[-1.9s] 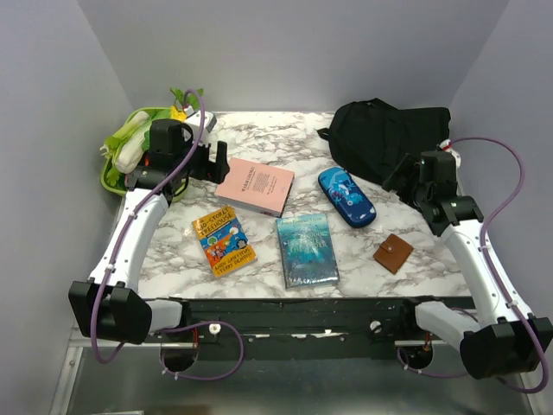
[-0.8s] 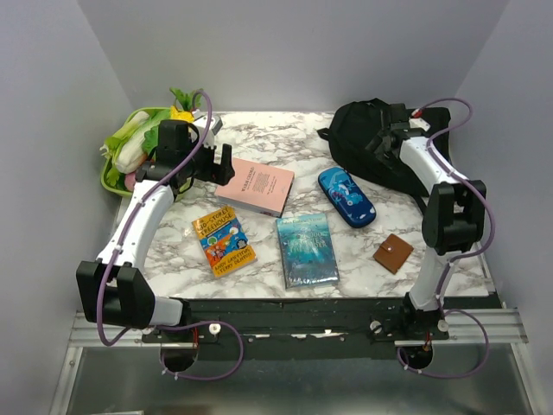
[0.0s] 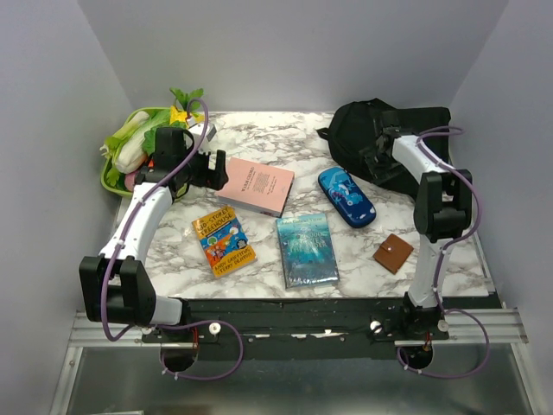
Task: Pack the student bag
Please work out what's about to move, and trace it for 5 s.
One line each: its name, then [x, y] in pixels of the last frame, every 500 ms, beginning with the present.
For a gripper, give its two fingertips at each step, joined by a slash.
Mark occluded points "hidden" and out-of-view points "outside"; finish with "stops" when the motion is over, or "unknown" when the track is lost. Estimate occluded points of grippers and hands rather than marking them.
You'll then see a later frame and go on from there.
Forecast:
black backpack: [391, 144] [391, 144] [391, 144] [391, 144] [391, 144] [392, 140] [358, 132] [303, 146] [295, 186] [293, 195] [293, 194]
robot's left gripper: [202, 170]/[227, 178] [204, 169]/[229, 177] [207, 170]/[231, 179] [207, 171]/[230, 179] [204, 170]/[227, 179] [202, 170]/[225, 179] [201, 171]/[224, 177] [185, 158]/[209, 159] [206, 164]/[230, 172] [221, 176]/[243, 183] [238, 164]/[259, 169]
robot's right gripper: [363, 165]/[372, 183] [370, 164]/[376, 178] [375, 167]/[375, 167] [360, 143]/[371, 165] [347, 157]/[355, 178] [356, 163]/[356, 163] [362, 93]/[362, 93] [306, 154]/[306, 154] [325, 220]/[346, 218] [333, 199]/[356, 201] [332, 205]/[344, 206]

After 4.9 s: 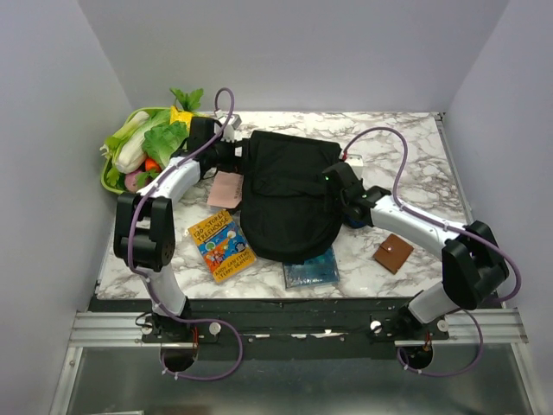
black backpack: [293, 195] [292, 194] [293, 186] [291, 210] [289, 226] stops
robot's left gripper: [233, 162]/[254, 167] [257, 169]/[257, 169] [254, 152]/[254, 152] [227, 194]/[247, 202] [254, 159]/[271, 178] [294, 188]/[310, 199] [303, 201]/[321, 206] [304, 201]/[318, 202] [312, 208]/[322, 209] [315, 207]/[316, 207] [314, 203]/[314, 203]
robot's right gripper: [331, 203]/[345, 204] [336, 206]/[336, 206] [343, 192]/[343, 192] [330, 233]/[343, 233] [330, 214]/[348, 215] [345, 222]/[361, 226] [347, 224]/[362, 229] [351, 223]/[361, 227] [351, 224]/[361, 228] [353, 225]/[360, 227] [348, 224]/[359, 227]

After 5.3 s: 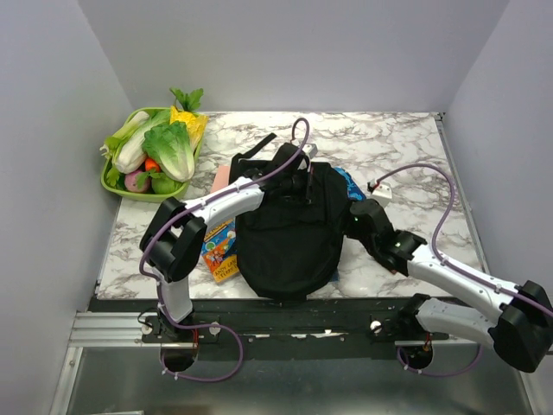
robot's left gripper: [314, 199]/[314, 199] [313, 200]/[313, 200] [313, 201]/[313, 201] [301, 198]/[301, 198] [286, 202]/[286, 202] [296, 200]/[296, 200] [296, 200]/[296, 200] [297, 200]/[297, 200] [297, 201]/[297, 201] [284, 198]/[284, 198] [237, 194]/[237, 194]
robot's right gripper: [337, 217]/[353, 220] [328, 213]/[344, 215] [327, 213]/[336, 214] [335, 212]/[335, 212] [329, 212]/[342, 214] [312, 196]/[331, 198] [305, 216]/[321, 218] [304, 218]/[321, 219] [308, 216]/[318, 216] [314, 213]/[314, 213] [319, 219]/[319, 219]

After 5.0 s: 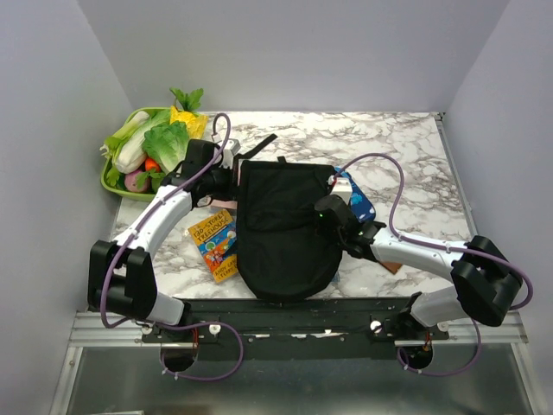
robot's left gripper: [238, 193]/[238, 193] [277, 205]/[289, 208] [285, 205]/[298, 205] [296, 203]/[301, 203] [299, 205]/[299, 205] [283, 204]/[283, 204] [256, 200]/[256, 200] [250, 199]/[259, 201] [253, 199]/[264, 202] [266, 184]/[278, 188] [283, 206]/[294, 213]
robot's right gripper: [320, 219]/[320, 219] [320, 219]/[320, 219] [321, 220]/[321, 220] [321, 220]/[321, 220] [321, 220]/[321, 220] [321, 220]/[321, 220] [324, 221]/[324, 221] [314, 216]/[326, 216] [291, 195]/[300, 194] [292, 217]/[297, 216] [294, 226]/[298, 225]

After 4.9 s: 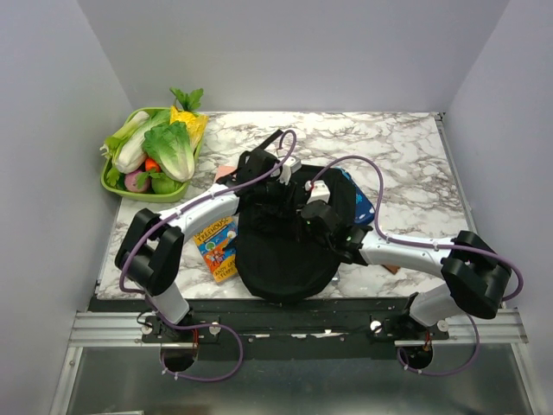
robot's left gripper: [284, 207]/[294, 212] [277, 195]/[289, 213] [271, 198]/[279, 220] [275, 203]/[279, 212] [271, 200]/[271, 200] stops
robot's right gripper: [294, 226]/[298, 225] [295, 227]/[299, 226] [296, 226]/[299, 226] [297, 225]/[298, 225] [300, 219]/[311, 218] [363, 245]/[384, 258] [380, 254]/[399, 267] [378, 249]/[390, 256] [374, 249]/[385, 255] [377, 251]/[378, 252] [374, 240]/[374, 240]

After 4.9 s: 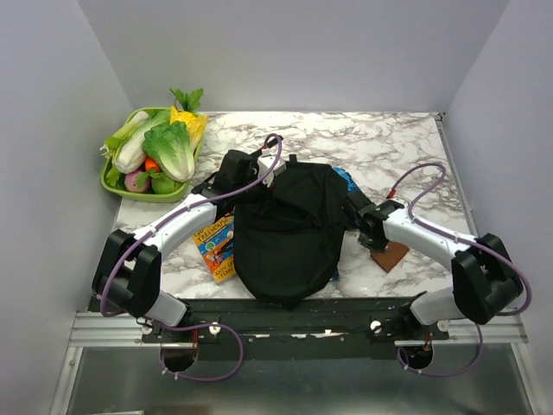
brown leather wallet: [390, 252] [361, 241] [350, 237] [351, 237] [352, 238] [352, 238] [353, 239] [355, 242] [354, 242] [344, 216] [305, 194]
robot's right gripper: [375, 247]/[375, 247] [366, 210]/[366, 210] [346, 203]/[369, 214] [353, 241]/[380, 255] [340, 231]/[363, 246] [336, 229]/[359, 244] [343, 226]/[363, 241] [342, 229]/[357, 240] [348, 230]/[348, 230] [346, 209]/[346, 209] [308, 185]/[308, 185]

